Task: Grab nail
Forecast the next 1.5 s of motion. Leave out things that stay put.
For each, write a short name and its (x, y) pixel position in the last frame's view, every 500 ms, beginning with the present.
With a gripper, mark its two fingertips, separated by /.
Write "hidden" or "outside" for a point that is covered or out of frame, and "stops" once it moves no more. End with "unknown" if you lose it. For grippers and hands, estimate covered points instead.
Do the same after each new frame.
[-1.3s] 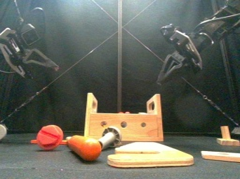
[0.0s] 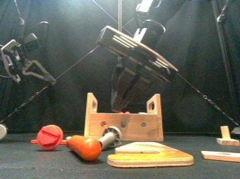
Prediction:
right gripper: (113, 111)/(117, 112) (101, 120)/(126, 125) (98, 137)/(125, 140) (98, 142)/(122, 145)

